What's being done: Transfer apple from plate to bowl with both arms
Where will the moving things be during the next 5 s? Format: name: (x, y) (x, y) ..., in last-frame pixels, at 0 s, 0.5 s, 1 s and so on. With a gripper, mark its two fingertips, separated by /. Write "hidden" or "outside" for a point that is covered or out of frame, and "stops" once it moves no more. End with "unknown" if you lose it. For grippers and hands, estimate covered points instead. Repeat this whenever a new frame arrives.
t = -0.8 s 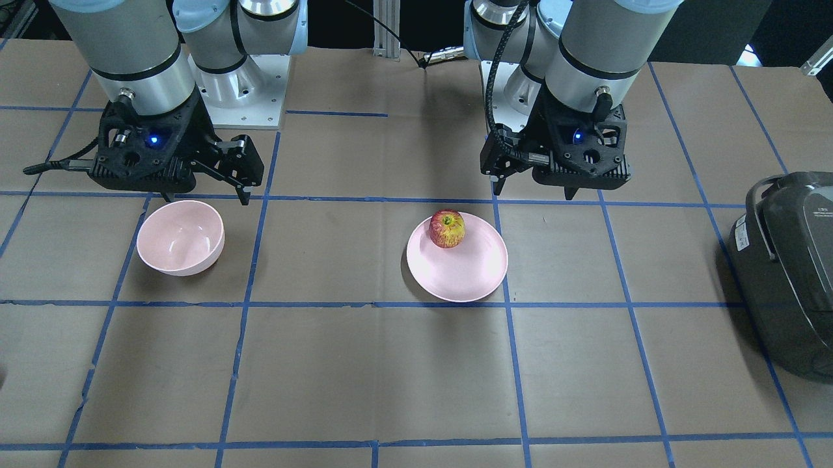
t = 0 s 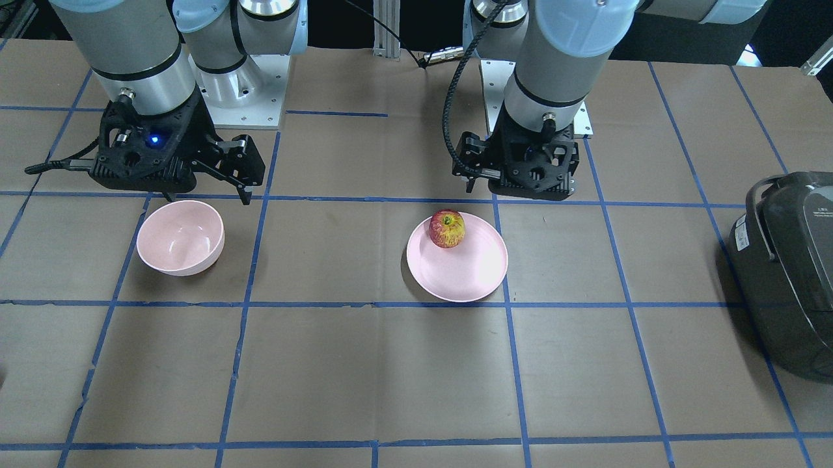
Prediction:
red-yellow apple: (446, 229) hidden hidden hidden hidden (446, 229) (443, 221) (441, 213) (406, 217) (359, 227) (312, 236)
pink bowl: (181, 238) (181, 238) (181, 238) (182, 240) (183, 241) (194, 242) (237, 243) (281, 244) (293, 244) stops
robot's left gripper: (533, 195)/(473, 189) (482, 238)/(434, 224) (459, 234)/(418, 218) (459, 236)/(422, 216) (457, 239)/(431, 221) (463, 241)/(435, 221) (480, 225)/(442, 215) (467, 204)/(428, 207) (405, 224)/(368, 232) (339, 237)/(302, 246) (313, 230)/(277, 237)
robot's right gripper: (245, 201)/(178, 197) (208, 216)/(142, 209) (154, 248)/(96, 245) (148, 247)/(99, 246) (139, 243)/(134, 243) (164, 240)/(162, 240) (233, 237)/(231, 236) (258, 235)/(253, 235) (255, 246)/(218, 241) (161, 237)/(95, 222) (100, 231)/(30, 213)

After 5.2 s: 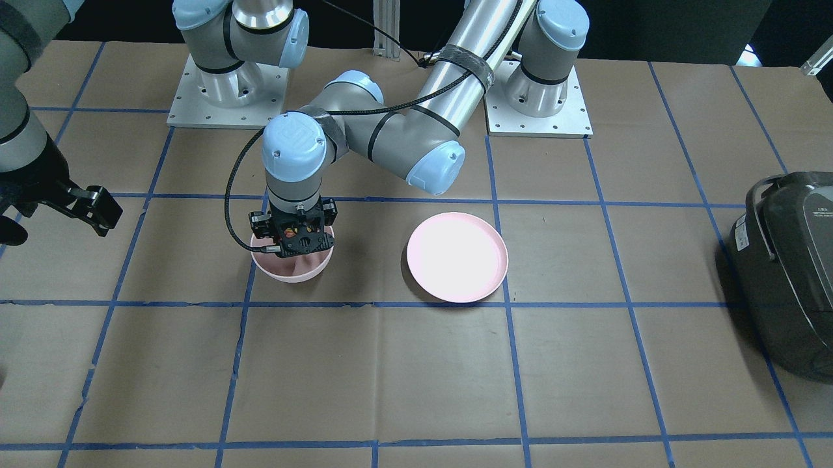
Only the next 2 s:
robot's left gripper: (311, 230)/(276, 236) (320, 222)/(271, 228) (392, 188)/(337, 189) (518, 148)/(459, 146) (588, 152)/(526, 148)
robot's right gripper: (103, 231)/(34, 212) (106, 230)/(38, 211) (122, 229)/(56, 213) (190, 223)/(125, 214) (219, 218)/(154, 210)

